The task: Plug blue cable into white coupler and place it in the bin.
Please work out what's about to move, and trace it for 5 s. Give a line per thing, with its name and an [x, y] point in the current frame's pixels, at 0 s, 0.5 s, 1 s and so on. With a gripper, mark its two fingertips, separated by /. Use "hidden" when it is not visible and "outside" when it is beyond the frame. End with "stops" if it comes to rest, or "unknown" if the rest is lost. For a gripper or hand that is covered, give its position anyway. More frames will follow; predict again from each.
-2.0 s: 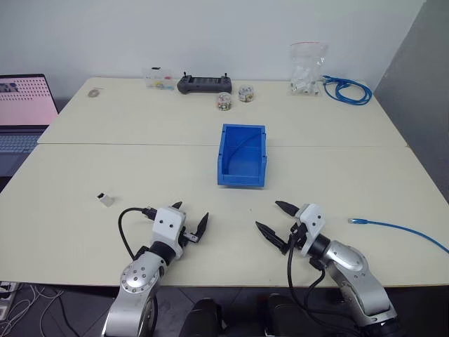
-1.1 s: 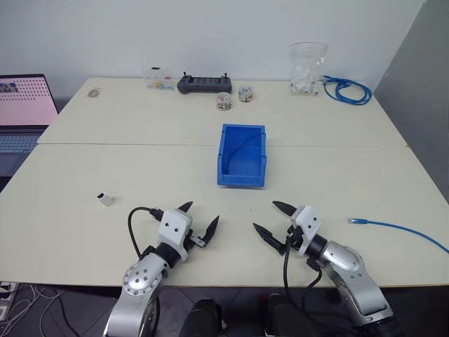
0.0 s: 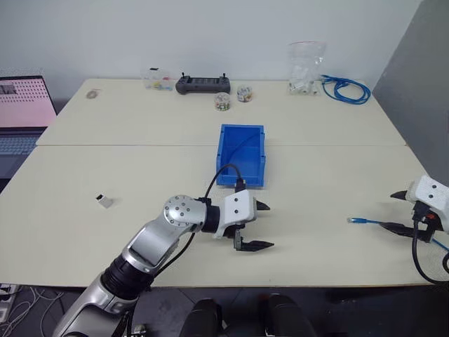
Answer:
short blue network cable: [408, 230] [405, 227] [402, 225] [339, 229] [271, 224] [267, 223] [267, 223] [266, 223] [281, 205] [305, 175] [326, 162]
left gripper: [270, 209]/[274, 244] [276, 209]/[281, 246] [272, 211]/[274, 249] [226, 218]/[230, 252] [187, 225]/[192, 258] [188, 208]/[197, 239] [202, 212]/[208, 235] [215, 220]/[217, 232] [226, 216]/[227, 221] [241, 203]/[243, 207] [249, 198]/[252, 203]
right gripper: [390, 196]/[379, 223] [380, 207]/[375, 226] [373, 215]/[372, 218] [307, 220]/[307, 223] [243, 217]/[242, 223] [239, 199]/[241, 220] [255, 207]/[255, 230] [269, 214]/[266, 239] [271, 214]/[267, 239] [270, 215]/[265, 238] [264, 187]/[257, 202]

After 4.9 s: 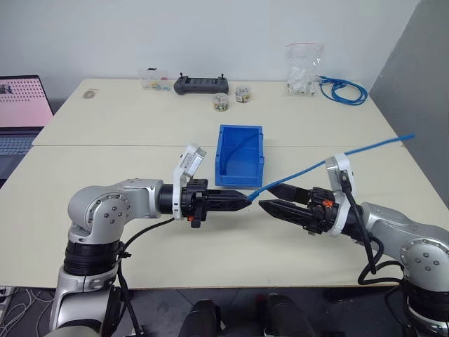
short blue network cable: [326, 162] [328, 161] [333, 156] [333, 154] [333, 156] [333, 152] [328, 150] [326, 147] [326, 147] [330, 146] [327, 157]
left gripper: [249, 199]/[251, 203] [251, 197]/[253, 202] [254, 199]/[256, 204] [254, 190]/[258, 199] [234, 197]/[239, 216] [185, 205]/[210, 213] [99, 216]/[132, 212] [95, 199]/[123, 192] [102, 197]/[116, 192] [104, 203]/[116, 199] [175, 216]/[182, 221]
right gripper: [266, 187]/[258, 202] [256, 185]/[251, 199] [253, 187]/[253, 192] [253, 187]/[252, 192] [260, 185]/[258, 188] [262, 181]/[260, 185] [260, 181]/[259, 184] [258, 179]/[257, 183] [258, 179]/[257, 183] [261, 176]/[260, 178] [258, 189]/[256, 193]

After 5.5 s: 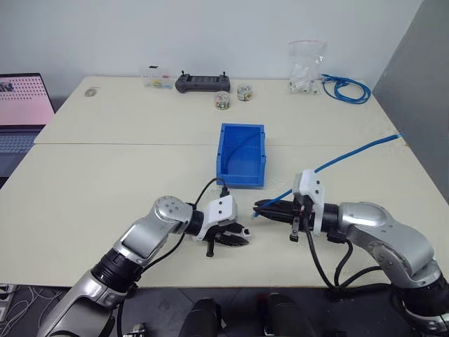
short blue network cable: [323, 167] [300, 178] [293, 181] [288, 181] [282, 182] [273, 185] [291, 163] [314, 134] [296, 113] [252, 121] [227, 131]
white coupler: [244, 234] [245, 235] [245, 235] [244, 235] [244, 236] [244, 237] [247, 218] [251, 195] [247, 173] [242, 171] [237, 170]
left gripper: [247, 230]/[249, 243] [247, 230]/[248, 243] [246, 230]/[248, 244] [246, 230]/[248, 244] [246, 230]/[248, 244] [245, 232]/[248, 245] [230, 214]/[238, 233] [211, 190]/[225, 217] [204, 173]/[221, 200] [207, 164]/[223, 191] [198, 156]/[217, 180]
right gripper: [255, 203]/[253, 209] [248, 218]/[248, 224] [246, 220]/[246, 226] [243, 222]/[243, 228] [242, 224]/[242, 230] [242, 226]/[242, 233] [247, 205]/[247, 211] [254, 178]/[253, 183] [251, 137]/[247, 147] [242, 107]/[233, 126] [252, 95]/[239, 119]

